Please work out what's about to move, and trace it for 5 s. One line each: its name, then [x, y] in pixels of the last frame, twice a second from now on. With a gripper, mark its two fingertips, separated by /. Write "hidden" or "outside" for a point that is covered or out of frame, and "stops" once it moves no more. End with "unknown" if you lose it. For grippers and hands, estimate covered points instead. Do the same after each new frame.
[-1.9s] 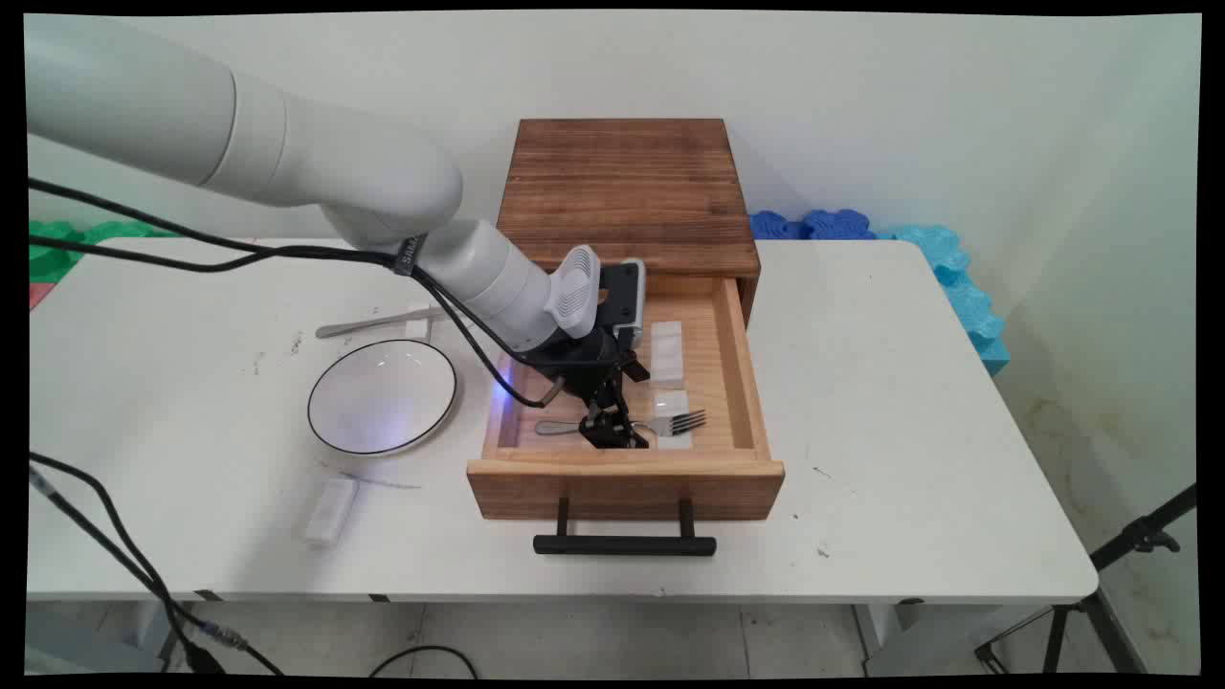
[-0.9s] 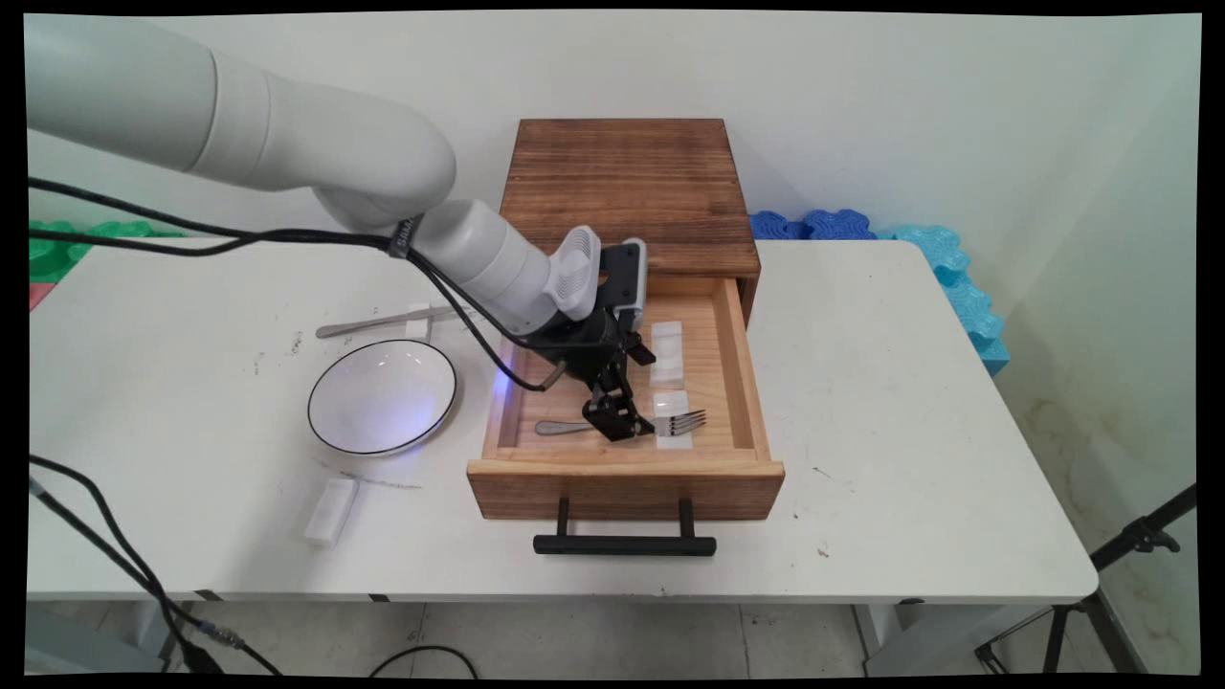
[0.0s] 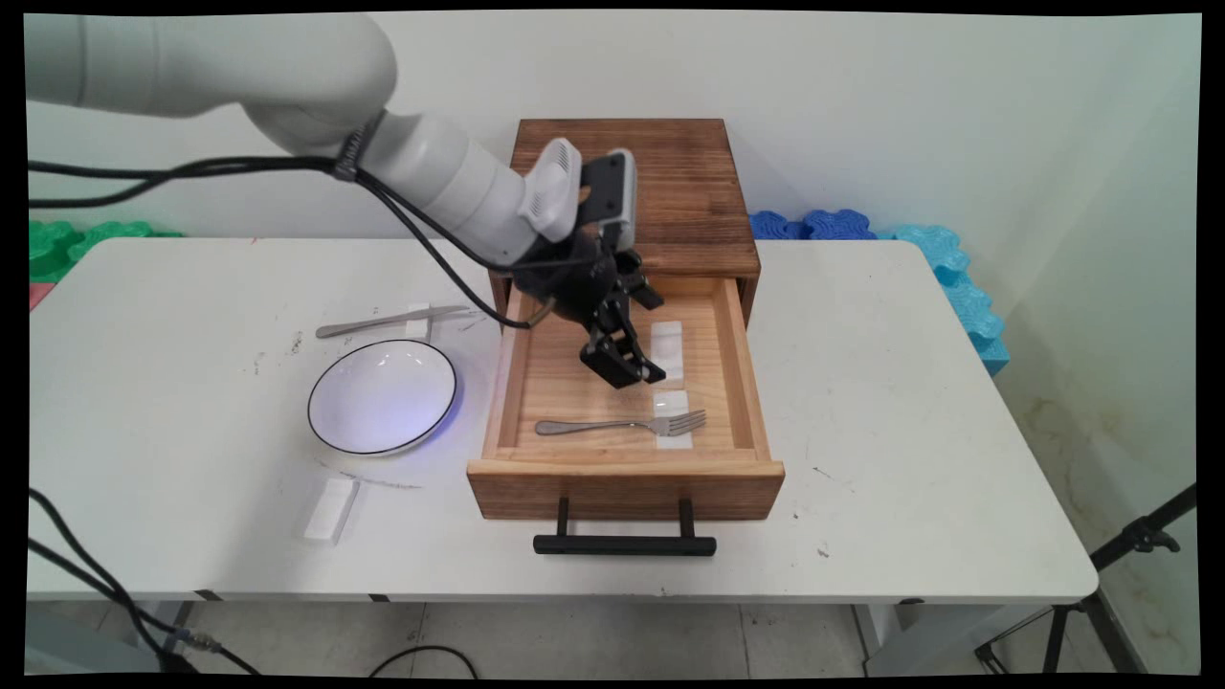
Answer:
black robot gripper: [662, 377]/[660, 302] [607, 368]/[610, 293] [552, 359]/[559, 283] [495, 352]/[507, 276] [433, 353]/[448, 280] [376, 354]/[395, 284] [345, 349]/[362, 283] [325, 337]/[340, 274] [327, 316]/[336, 257] [330, 303]/[336, 248] [338, 304]/[342, 252]

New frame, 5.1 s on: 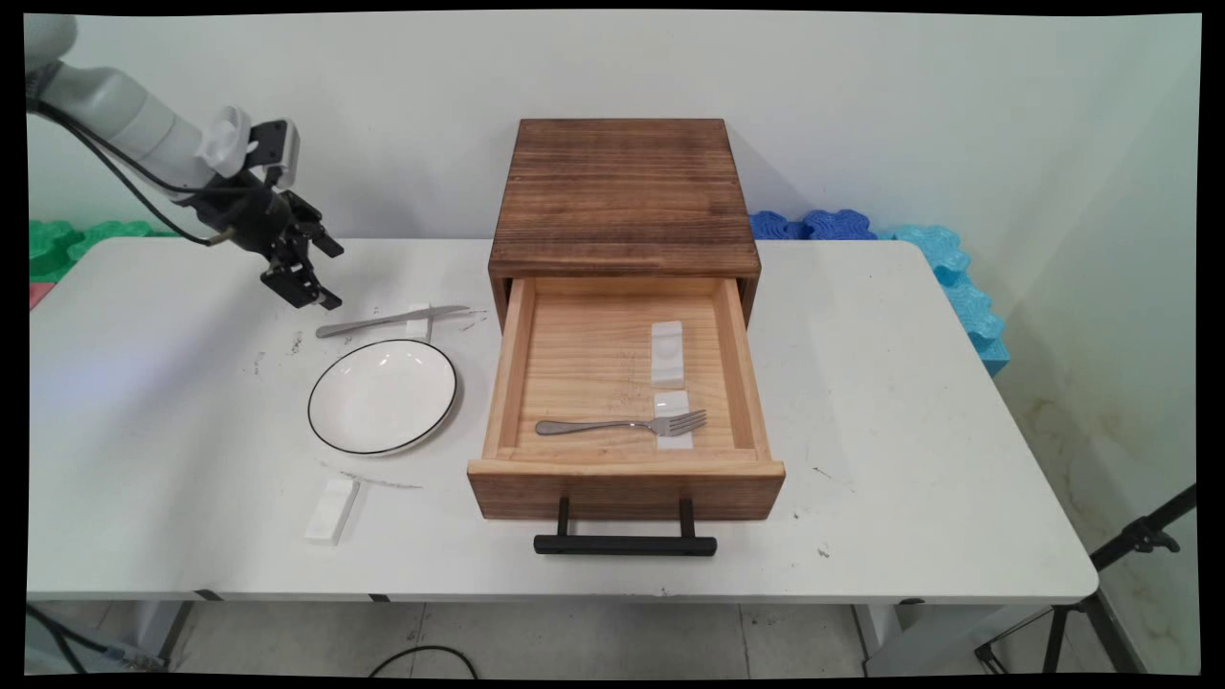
black robot gripper: [339, 304]/[343, 253] [353, 319]/[357, 269] [371, 328]/[376, 278] [382, 333]/[388, 283] [390, 339]/[396, 289] [396, 339]/[402, 291] [400, 339]/[406, 291] [398, 339]/[402, 291] [398, 334]/[401, 298] [398, 328]/[401, 305] [398, 323]/[400, 312]

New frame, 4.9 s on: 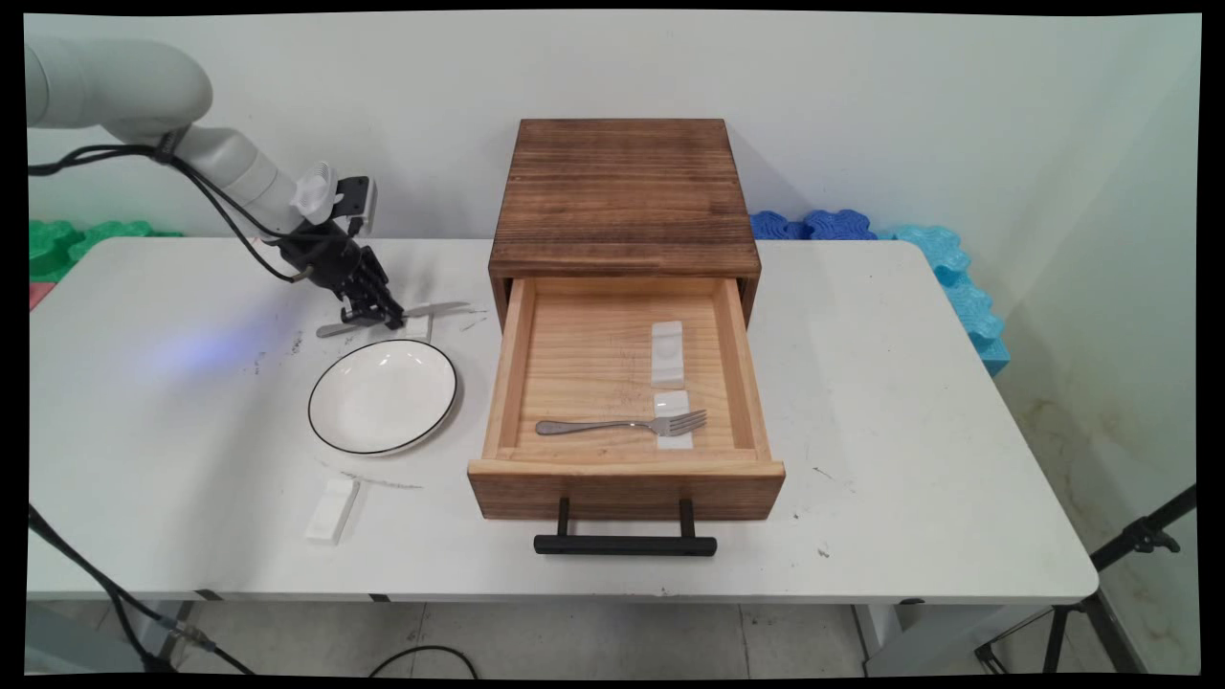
silver table knife: [392, 318] [391, 316] [382, 310] [370, 301] [367, 293] [389, 287] [417, 281] [458, 278] [503, 283] [548, 292] [593, 300]
black robot gripper: [398, 323]/[400, 312] [398, 322]/[398, 310] [389, 317]/[391, 306] [378, 307]/[380, 295] [375, 299]/[379, 287] [395, 294]/[399, 282] [422, 290]/[425, 277] [462, 288]/[465, 274] [506, 293]/[510, 280] [551, 301]/[555, 289] [595, 310]/[599, 299]

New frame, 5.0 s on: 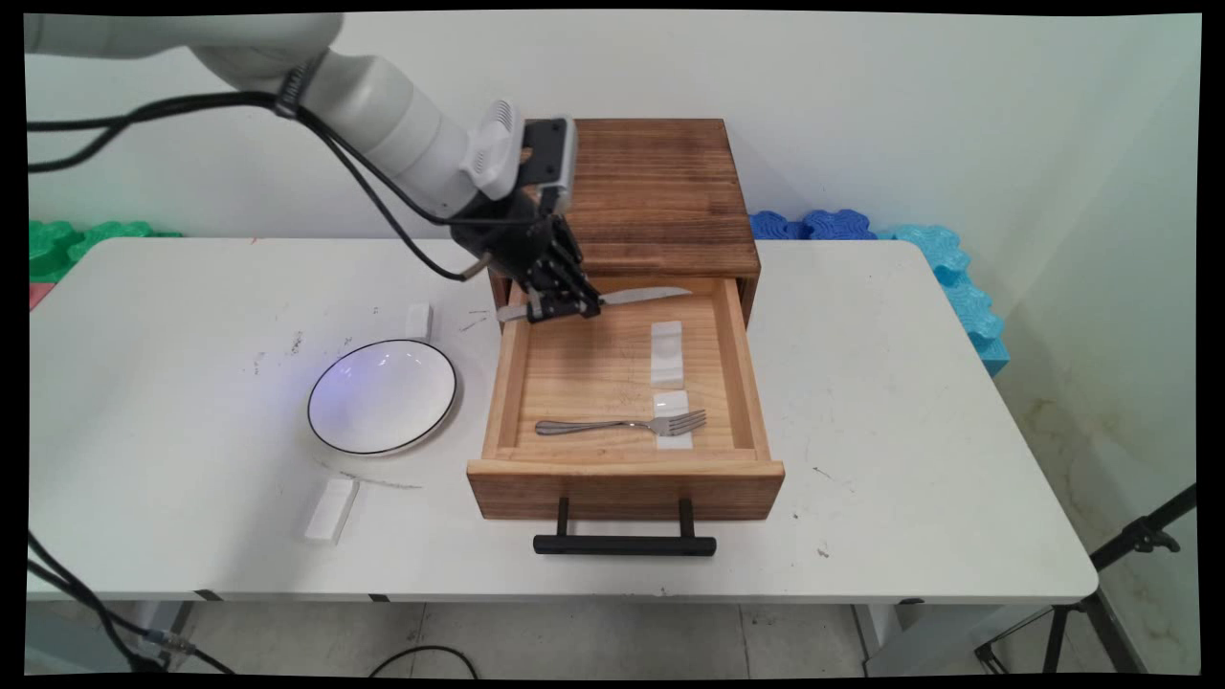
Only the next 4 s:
silver table knife: [593, 300] [611, 310] [629, 319] [641, 328] [640, 334] [639, 340] stops
black robot gripper: [595, 310]/[599, 299] [615, 319]/[617, 307] [634, 327]/[635, 316] [646, 335]/[646, 324] [644, 342]/[644, 330] [642, 348]/[642, 336] stops

